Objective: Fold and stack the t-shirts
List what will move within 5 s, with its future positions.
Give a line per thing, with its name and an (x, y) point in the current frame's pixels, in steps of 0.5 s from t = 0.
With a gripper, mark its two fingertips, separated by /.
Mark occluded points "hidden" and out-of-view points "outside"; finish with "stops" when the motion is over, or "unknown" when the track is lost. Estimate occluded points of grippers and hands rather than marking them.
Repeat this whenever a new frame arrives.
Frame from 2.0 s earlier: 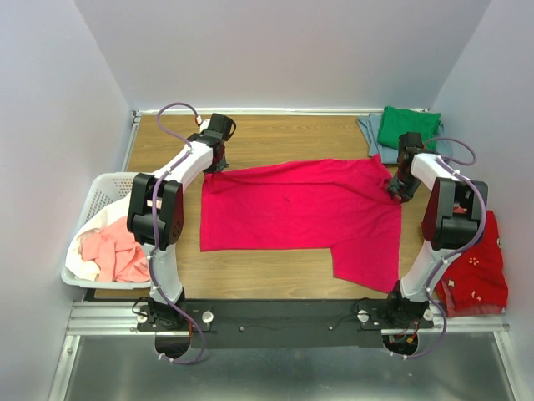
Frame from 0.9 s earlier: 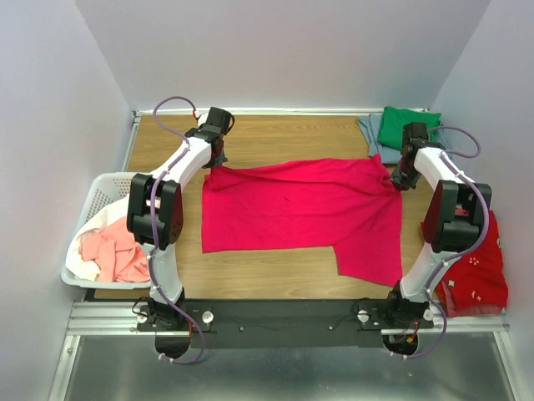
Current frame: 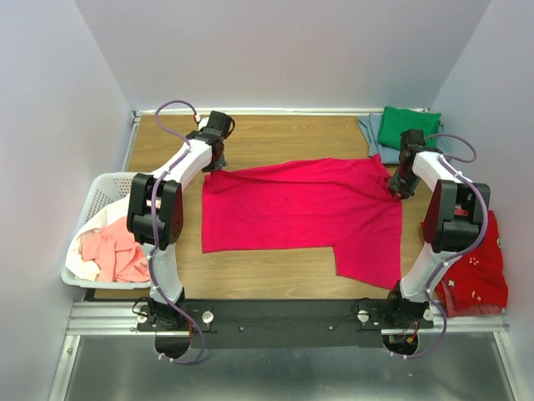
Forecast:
crimson t-shirt: (310, 212) (310, 212) (310, 212) (310, 212) (310, 212) (302, 202) (296, 189) (295, 179) (299, 152) (278, 139) (299, 102)
robot's left gripper: (211, 170)/(211, 170) (211, 170)/(211, 170) (211, 170)/(211, 170) (211, 170)/(211, 170) (211, 170)/(211, 170) (202, 142)/(202, 142) (190, 110)/(190, 110) (182, 113)/(182, 113) (142, 94)/(142, 94) (172, 30)/(172, 30) (164, 34)/(164, 34)
robot's right gripper: (396, 197)/(400, 199) (396, 199)/(402, 203) (397, 202)/(398, 203) (398, 199)/(400, 200) (399, 199)/(399, 199) (411, 158)/(411, 158) (431, 105)/(431, 105) (439, 99)/(439, 99) (481, 82)/(481, 82) (443, 51)/(443, 51) (452, 35)/(452, 35)

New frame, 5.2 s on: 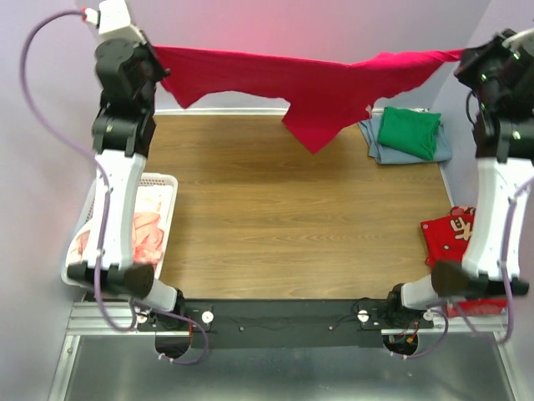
crimson t-shirt: (309, 84) (296, 136) (292, 192) (292, 206) (290, 198) (286, 193) (284, 199) (283, 206) stops
robot's left gripper: (148, 48)/(148, 48) (99, 67)/(99, 67) (164, 81)/(164, 81) (205, 138)/(205, 138) (208, 118)/(208, 118) (197, 110)/(197, 110) (194, 121)/(194, 121) (191, 139)/(191, 139) (189, 145)/(189, 145) (188, 156)/(188, 156) (185, 157)/(189, 156)
robot's right gripper: (468, 51)/(468, 51) outside (467, 56)/(467, 56) (389, 123)/(389, 123) (384, 111)/(384, 111) (382, 123)/(382, 123) (380, 127)/(380, 127) (379, 155)/(379, 155) (376, 177)/(376, 177) (369, 198)/(376, 203) (367, 187)/(372, 190)

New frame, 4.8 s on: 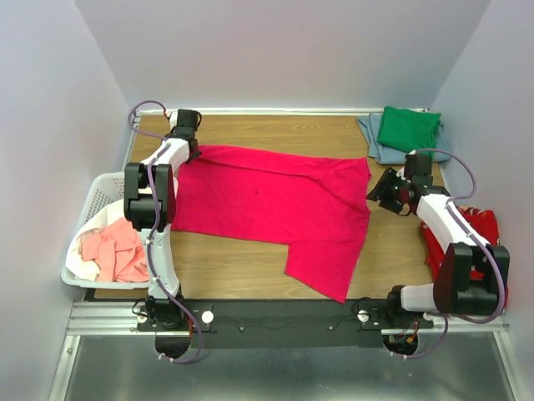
crimson t-shirt: (282, 210) (282, 210) (282, 210) (282, 210) (282, 210) (282, 210) (282, 210) (282, 210) (290, 211) (320, 211) (321, 211)
robot's left gripper: (184, 158)/(187, 157) (189, 149)/(192, 148) (195, 131)/(196, 131) (203, 136)/(205, 136) (204, 138)/(205, 137) (205, 138)/(206, 138) (208, 143)/(209, 143) (210, 135)/(211, 135) (209, 141)/(210, 141) (213, 146)/(215, 146) (245, 140)/(248, 139)
robot's right gripper: (369, 197)/(379, 203) (353, 175)/(359, 178) (337, 162)/(343, 164) (329, 168)/(335, 170) (333, 171)/(333, 171) (320, 182)/(320, 182) (307, 205)/(319, 207) (317, 179)/(329, 182) (334, 193)/(342, 196) (373, 197)/(381, 201) (374, 197)/(381, 200)

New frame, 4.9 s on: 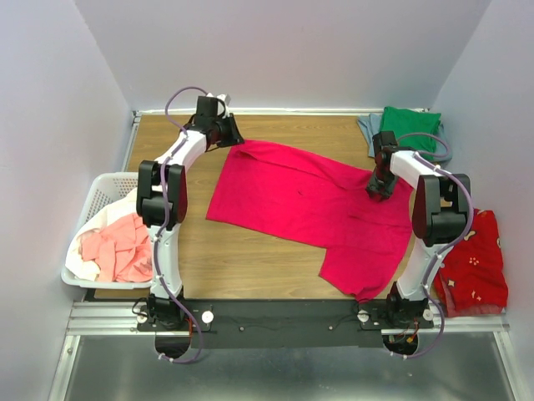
robot's left gripper: (241, 142)/(244, 141) (243, 147)/(249, 146) (232, 152)/(238, 152) (231, 152)/(237, 152) (236, 155)/(241, 155) (235, 145)/(235, 145) (228, 142)/(228, 142) (215, 173)/(216, 172) (217, 153)/(220, 152) (249, 148)/(252, 148) (244, 149)/(247, 148)

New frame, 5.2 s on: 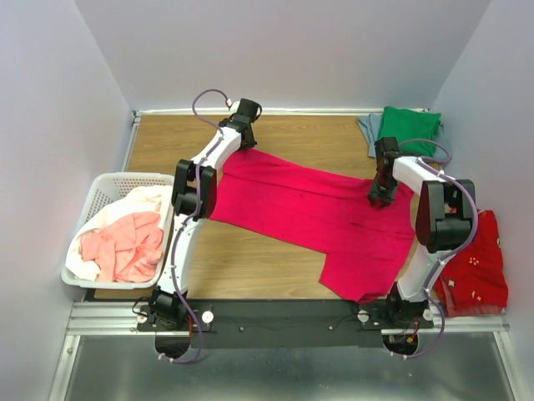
crimson t-shirt: (322, 220) (314, 219) (301, 217) (305, 226) (305, 226) (305, 226) (305, 226) (306, 223) (310, 203) (314, 193) (313, 192)
robot's left gripper: (241, 148)/(244, 147) (230, 147)/(232, 146) (214, 143)/(216, 142) (213, 138)/(215, 137) (230, 126)/(233, 125) (230, 166)/(237, 166) (232, 158)/(241, 158) (234, 158)/(242, 157) (232, 149)/(239, 147) (233, 137)/(240, 135) (216, 115)/(225, 114)
robot's right gripper: (374, 205)/(380, 207) (369, 204)/(376, 207) (366, 210)/(374, 213) (368, 226)/(373, 228) (371, 180)/(381, 185) (368, 188)/(381, 194) (366, 196)/(379, 202) (362, 193)/(375, 198) (358, 170)/(370, 174) (357, 149)/(370, 152) (372, 125)/(387, 129)

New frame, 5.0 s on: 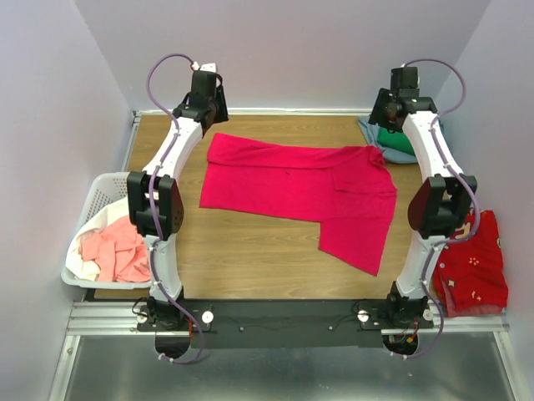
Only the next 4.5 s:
robot's left gripper: (215, 116)/(224, 114) (213, 184)/(221, 181) (208, 200)/(216, 197) (198, 204)/(207, 199) (199, 206)/(207, 201) (203, 199)/(203, 199) (204, 166)/(204, 166) (209, 170)/(209, 170) (209, 170)/(209, 170) (209, 164)/(209, 164)
robot's right gripper: (373, 124)/(388, 128) (370, 153)/(384, 158) (365, 167)/(380, 172) (363, 167)/(377, 172) (362, 167)/(376, 172) (363, 178)/(376, 184) (370, 219)/(381, 224) (361, 260)/(371, 265) (361, 268)/(371, 275) (359, 271)/(368, 277)

